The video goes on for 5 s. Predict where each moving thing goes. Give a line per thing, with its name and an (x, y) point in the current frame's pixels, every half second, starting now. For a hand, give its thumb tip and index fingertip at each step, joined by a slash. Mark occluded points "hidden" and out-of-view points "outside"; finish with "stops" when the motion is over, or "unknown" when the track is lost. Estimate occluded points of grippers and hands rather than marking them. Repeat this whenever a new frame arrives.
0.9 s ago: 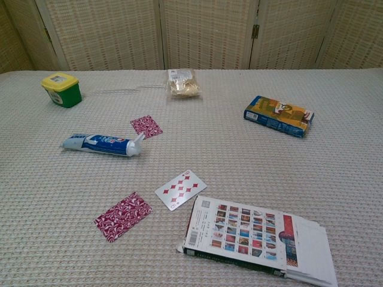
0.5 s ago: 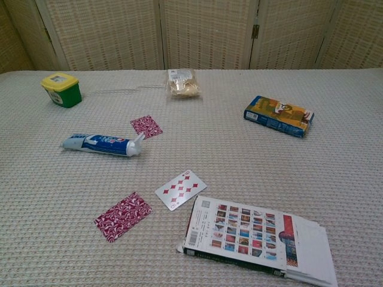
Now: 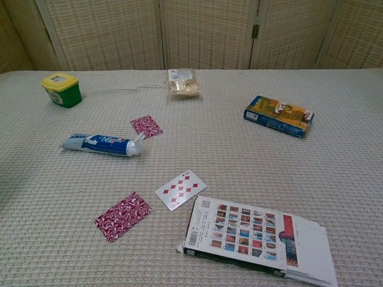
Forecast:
blue and white toothpaste tube: (103, 145) (103, 145) (103, 145) (103, 145) (103, 143) (101, 133) (110, 126) (132, 129) (146, 133) (145, 130) (140, 125)
left robot hand: outside (67, 131)/(86, 108) (91, 156)/(110, 126) (94, 153)/(108, 133) (97, 148)/(105, 134) (96, 138)/(101, 124) (104, 131)/(109, 114) (124, 136)/(132, 116) (136, 142)/(145, 120) (135, 138)/(143, 118) (129, 134)/(137, 113)
right robot hand: outside outside outside outside outside outside (358, 90)/(329, 53) (294, 104)/(262, 66) (237, 123)/(204, 86) (232, 135)/(200, 99) (235, 137)/(204, 100)

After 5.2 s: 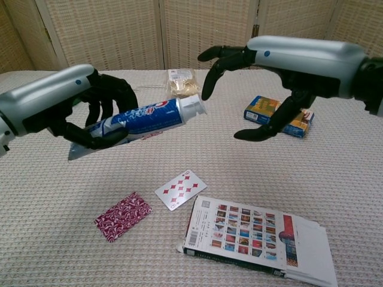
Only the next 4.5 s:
blue and white toothpaste tube: (139, 124) (146, 112) (154, 103) (155, 95) (153, 92) (151, 89) (138, 102) (103, 136) (85, 153) (85, 157)
left robot hand: (127, 132)/(135, 111) (132, 124)/(140, 100) (141, 116)/(148, 91) (143, 109)/(149, 83) (144, 103)/(149, 77) (140, 103)/(145, 74) (126, 116)/(132, 90) (100, 141)/(104, 126) (72, 149)/(78, 135) (12, 115)/(23, 96)
right robot hand: (235, 136)/(205, 99) (218, 103)/(182, 17) (180, 83)/(154, 0) (173, 73)/(153, 0) (157, 60)/(144, 1) (169, 43)/(158, 0) (235, 4)/(223, 0) (308, 13)/(291, 0) (326, 41)/(306, 2) outside

